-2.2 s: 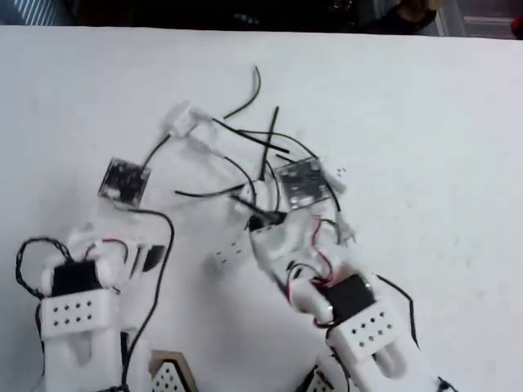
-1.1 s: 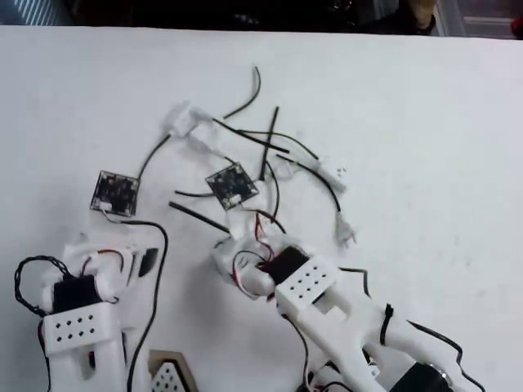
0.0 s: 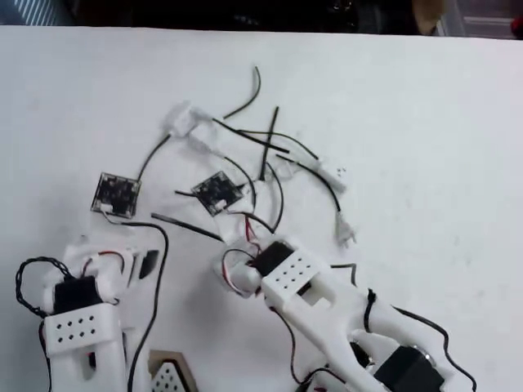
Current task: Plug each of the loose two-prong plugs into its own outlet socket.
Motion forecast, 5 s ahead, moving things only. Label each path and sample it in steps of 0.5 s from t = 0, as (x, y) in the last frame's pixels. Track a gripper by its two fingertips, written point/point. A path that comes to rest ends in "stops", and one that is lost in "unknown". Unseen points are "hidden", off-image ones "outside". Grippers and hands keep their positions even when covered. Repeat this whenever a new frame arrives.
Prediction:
white two-prong plug with black cord: (232, 243) (228, 240) (230, 246) (230, 251) (220, 238) (211, 235) (210, 190) (210, 183) (206, 176) (205, 178) (208, 150)
white outlet socket with black cord: (234, 253) (234, 253) (235, 254) (238, 253) (246, 246) (243, 244) (235, 207) (233, 201) (228, 196) (224, 194) (233, 160)
right gripper: (230, 252)/(243, 238) (229, 250)/(241, 236) (233, 256)/(242, 240) (235, 261)/(242, 244) (225, 249)/(233, 233) (216, 245)/(223, 228) (209, 202)/(221, 188) (209, 195)/(222, 182) (206, 188)/(218, 174) (205, 189)/(217, 175) (221, 144)/(231, 115)

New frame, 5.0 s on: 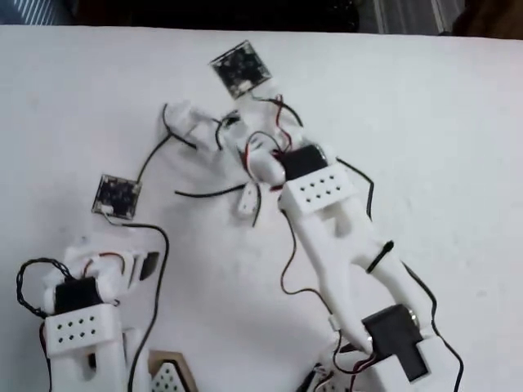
white two-prong plug with black cord: (208, 151) (210, 150) (198, 175) stops
white two-prong plug with black cord: hidden hidden (342, 222) (342, 222) (342, 222) (343, 223) (346, 224) (341, 224) (339, 230) (338, 238) (337, 239)
white outlet socket with black cord: (233, 161) (233, 160) (212, 197) stops
right gripper: (219, 145)/(230, 118) (244, 130)/(249, 77) (278, 114)/(280, 62) (311, 131)/(338, 112) (326, 181)/(353, 167) (336, 218)/(364, 206) (340, 228)/(364, 218) (333, 233)/(356, 224) (349, 214)/(373, 206) (371, 189)/(397, 183) (356, 215)/(384, 207)

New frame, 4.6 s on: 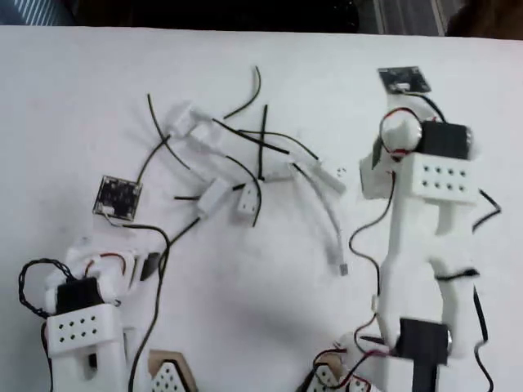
white two-prong plug with black cord: (337, 240) (337, 238) (337, 238) (337, 239) (351, 235) (399, 207) (340, 201) (258, 210) (235, 231) (245, 246) (283, 220)
left gripper: (132, 257)/(154, 260) (132, 257)/(154, 260) (132, 257)/(154, 260) (132, 257)/(154, 260) (132, 257)/(154, 260) (132, 257)/(154, 260) (122, 246)/(154, 248) (120, 217)/(174, 221) (147, 203)/(212, 214) (163, 214)/(235, 230) (168, 217)/(234, 232)
right gripper: (376, 185)/(402, 178) (351, 222)/(379, 215) (325, 245)/(350, 238) (328, 248)/(348, 243) (343, 243)/(360, 240) (391, 215)/(409, 215) (330, 208)/(350, 204) (248, 217)/(268, 210) (224, 235)/(244, 225) (230, 240)/(248, 231) (266, 212)/(288, 207)

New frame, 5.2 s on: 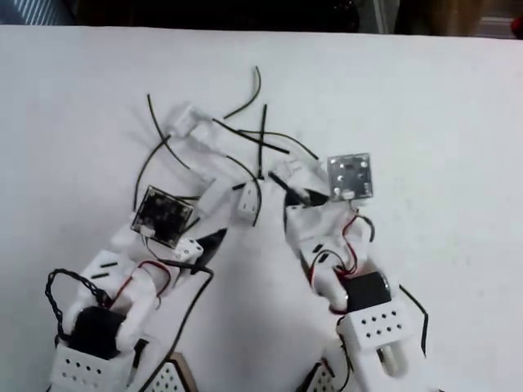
white two-prong plug with black cord: (199, 177) (199, 177) (199, 177) (195, 178) (191, 180) (187, 187) (184, 194) (182, 198) stops
white two-prong plug with black cord: (306, 199) (322, 195) (338, 191) (338, 191) (338, 191) (337, 191) (335, 191) (332, 192) (325, 194) stops
white outlet socket with black cord: (212, 197) hidden hidden hidden hidden hidden hidden hidden (163, 220) stops
white outlet socket with black cord: (249, 199) (249, 199) (249, 199) hidden hidden hidden hidden (204, 247) (200, 252) stops
left gripper: (167, 216)/(227, 229) (190, 200)/(241, 224) (214, 185)/(254, 219) (224, 185)/(261, 217) (228, 188)/(263, 219) (214, 204)/(244, 236) (200, 220)/(224, 253) (183, 230)/(203, 264) (161, 230)/(181, 265) (154, 229)/(170, 265) (146, 218)/(157, 248)
right gripper: (289, 191)/(314, 190) (305, 184)/(328, 183) (321, 176)/(342, 176) (321, 176)/(342, 176) (321, 176)/(342, 176) (320, 177)/(341, 177) (319, 177)/(339, 177) (315, 178)/(336, 178) (309, 182)/(330, 182) stops

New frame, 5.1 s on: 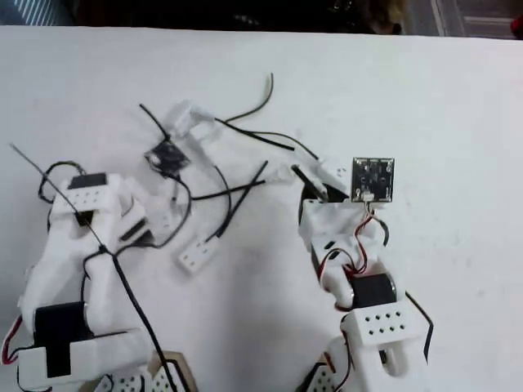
white two-prong plug with black cord: (322, 195) (267, 217) (217, 239) (201, 247) (190, 248) (198, 248) (203, 249) (206, 250) (209, 251) (198, 256) (194, 253)
white outlet socket with black cord: (199, 253) (199, 253) (199, 253) (201, 254) (202, 253) (205, 253) (209, 253) (212, 253) (216, 253) stops
left gripper: (144, 216)/(154, 243) (127, 232)/(147, 246) (114, 246)/(142, 248) stops
right gripper: (306, 184)/(327, 184) (248, 215)/(268, 209) (201, 245)/(217, 233) (196, 255)/(209, 240) (189, 257)/(201, 241) (200, 258)/(210, 242) (206, 259)/(215, 242) (210, 260)/(217, 242) (214, 261)/(220, 243) (205, 265)/(208, 247) (200, 262)/(204, 244)

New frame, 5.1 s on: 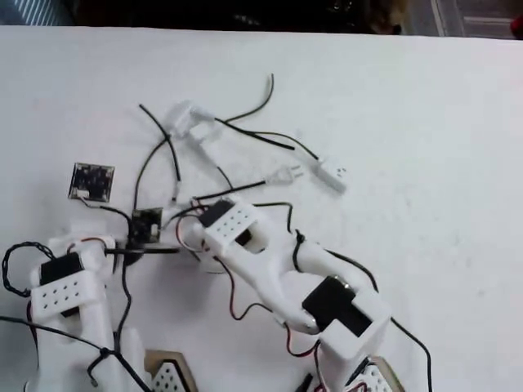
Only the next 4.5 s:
white two-prong plug with black cord: (193, 252) (219, 233) (243, 202) (244, 197) (233, 189) (247, 189) (271, 158) (305, 116) (334, 89) (356, 93)
white outlet socket with black cord: (217, 252) (247, 238) (265, 220) (266, 216) (256, 207) hidden (282, 174) (304, 144) (332, 116) (353, 120)
right gripper: (199, 261)/(203, 243) (223, 243)/(229, 226) (244, 216)/(257, 202) (245, 211)/(258, 197) (234, 203)/(247, 189) (248, 203)/(260, 189) (266, 171)/(281, 160) (296, 129)/(314, 121) (324, 100)/(342, 95) (345, 102)/(364, 99)

